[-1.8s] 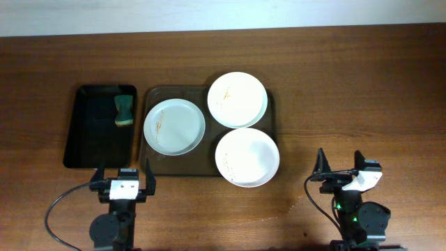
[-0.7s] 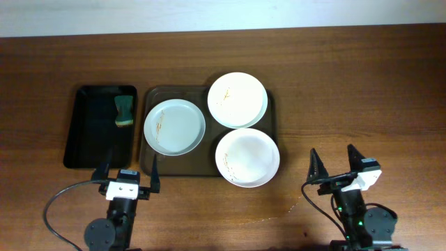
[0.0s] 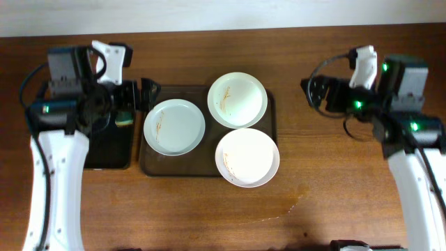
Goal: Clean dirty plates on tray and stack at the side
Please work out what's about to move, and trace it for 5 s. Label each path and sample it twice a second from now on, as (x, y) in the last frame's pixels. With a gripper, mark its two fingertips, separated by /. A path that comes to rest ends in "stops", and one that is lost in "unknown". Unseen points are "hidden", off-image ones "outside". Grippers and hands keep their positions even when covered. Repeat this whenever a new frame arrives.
green and yellow sponge: (124, 110) (124, 110) (124, 110) (124, 110) (123, 110) (123, 110) (119, 113) (137, 110) (156, 107) (163, 107) (170, 107)
pale blue plate: (174, 127) (174, 127) (174, 127) (173, 128) (173, 128) (173, 128) (172, 130) (176, 130) (179, 127) (180, 122) (180, 117)
pale green plate: (238, 100) (238, 100) (238, 100) (238, 100) (238, 100) (238, 100) (238, 100) (238, 100) (240, 99) (243, 97) (247, 96)
robot's left gripper: (124, 84)/(158, 87) (81, 96)/(116, 84) (77, 116)/(110, 104) (87, 110)/(118, 100) (114, 112)/(129, 107) (124, 106)/(124, 106) (123, 117)/(123, 117) (135, 113)/(135, 113) (174, 122)/(174, 122) (179, 141)/(179, 141) (174, 109)/(174, 109)
robot's right gripper: (302, 82)/(333, 84) (216, 83)/(247, 82) (195, 122)/(208, 121) (203, 127)/(203, 127) (203, 128)/(203, 128) (203, 128)/(203, 128) (202, 128)/(203, 128) (205, 127)/(205, 127) (212, 127)/(212, 127) (214, 125)/(214, 125) (210, 123)/(210, 123)

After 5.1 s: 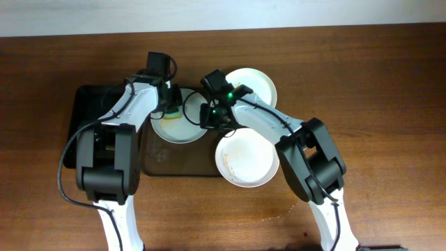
green and yellow sponge: (171, 107) (166, 122) (166, 144) (170, 156) (167, 137) (166, 124) (165, 127) (164, 141) (163, 156) (149, 109) (143, 88)
pale blue plate: (180, 116) (174, 130) (177, 140) (177, 140) (175, 131) (175, 125) (177, 128) (177, 134) (178, 140) (176, 135) (191, 117)
robot's left gripper: (172, 102)/(172, 102) (161, 121)/(161, 121) (162, 149)/(162, 149) (179, 148)/(179, 148) (173, 115)/(173, 115) (160, 135)/(160, 135) (164, 119)/(164, 119) (158, 138)/(158, 138) (168, 157)/(168, 157) (145, 89)/(145, 89) (145, 84)/(145, 84)

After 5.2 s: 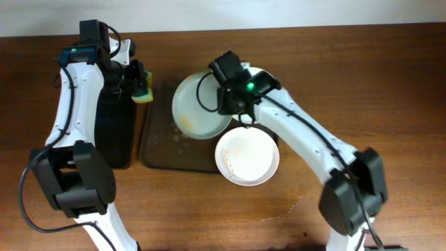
green and yellow sponge: (143, 87) (143, 86) (143, 86) (143, 86) (143, 86) (143, 86) (143, 86) (143, 87) (157, 99) (180, 122) (183, 134)
pale blue plate: (202, 106) (213, 86) (221, 87) (265, 107) (329, 117) stops
pinkish white plate: (247, 156) (247, 156) (247, 156) (247, 156) (247, 156) (247, 156) (240, 152) (213, 140) (202, 136) (200, 130) (198, 131)
robot's left gripper: (145, 83)/(145, 83) (145, 82)/(145, 82) (145, 82)/(145, 82) (145, 82)/(145, 82) (145, 81)/(145, 81) (145, 81)/(145, 81) (145, 82)/(145, 82) (145, 82)/(145, 82) (164, 89)/(164, 89) (189, 125)/(189, 125) (191, 128)/(191, 128)
robot's right gripper: (233, 104)/(233, 104) (237, 88)/(238, 88) (232, 87)/(232, 87) (320, 100)/(320, 100) (358, 129)/(359, 129) (285, 138)/(299, 144) (277, 157)/(277, 157) (233, 141)/(233, 141) (229, 131)/(238, 133) (229, 132)/(229, 132) (228, 133)/(228, 133)

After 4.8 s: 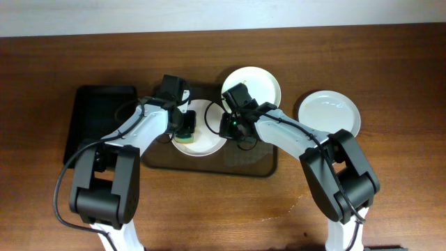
green and yellow sponge: (184, 131) (182, 138) (183, 138) (190, 123) (197, 108) (195, 109) (177, 98) (166, 93) (161, 92) stops
pinkish white plate: (199, 128) (198, 134) (198, 137) (199, 130) (201, 124) (199, 130) (198, 131) (195, 132) (203, 129) (224, 120) (227, 110)
robot's left gripper: (186, 129)/(186, 129) (195, 115)/(195, 115) (189, 158)/(189, 158) (185, 126)/(185, 126) (196, 102)/(196, 102) (192, 122)/(192, 122) (181, 113)/(181, 113) (166, 88)/(166, 88) (162, 87)/(162, 87) stops
robot's right gripper: (228, 132)/(228, 132) (229, 133)/(229, 133) (227, 136)/(227, 136) (229, 133)/(229, 133) (229, 132)/(229, 132) (227, 134)/(227, 134) (227, 135)/(227, 135) (221, 132)/(227, 133) (233, 140)/(233, 140) (256, 119)/(256, 119) (249, 108)/(249, 108)

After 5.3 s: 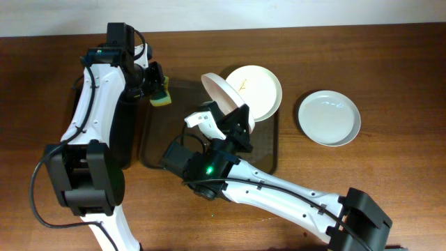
pinkish white plate: (228, 103) (264, 104) (301, 106) (329, 108) (327, 115) stops
pale green plate: (252, 93) (252, 93) (252, 93) (252, 93) (252, 93) (252, 93) (249, 105) (246, 114) (243, 114) (230, 115) (213, 115)
robot's right gripper: (247, 107)/(247, 107) (264, 112)/(264, 112) (356, 110)/(356, 110) (355, 127)/(355, 127) (335, 99)/(346, 106) (263, 102)/(271, 105) (240, 135)/(246, 136) (268, 114)/(277, 116) (267, 119)/(277, 120) (240, 129)/(246, 130) (239, 117)/(245, 118)

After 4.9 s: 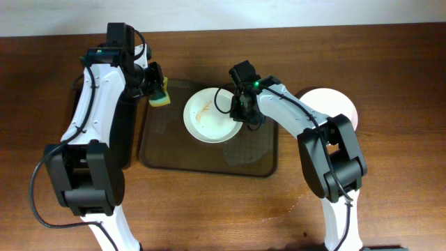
green and yellow sponge: (160, 92) (172, 96) (187, 109) (188, 127) (188, 141) (195, 103) (178, 114) (187, 122) (195, 130) (178, 107) (171, 106)
pale green plate: (213, 115) (211, 116) (204, 123) (203, 127) (203, 128) (202, 114) (192, 124) (195, 125) (197, 125) (192, 115) (178, 109)
robot's left gripper: (161, 88)/(161, 88) (174, 89)/(174, 89) (193, 106)/(193, 106) (194, 139)/(194, 139) (196, 144)/(196, 144) (206, 91)/(206, 91) (176, 113)/(176, 113) (180, 149)/(180, 149) (204, 136)/(204, 136) (174, 103)/(174, 103) (159, 107)/(159, 107)
robot's right gripper: (238, 117)/(246, 118) (240, 119)/(240, 119) (231, 122)/(231, 122) (228, 123)/(229, 123) (229, 120)/(229, 120) (232, 118)/(232, 118) (220, 123)/(221, 123) (223, 125)/(223, 125) (226, 123)/(226, 123) (221, 119)/(221, 119) (221, 120)/(226, 120)

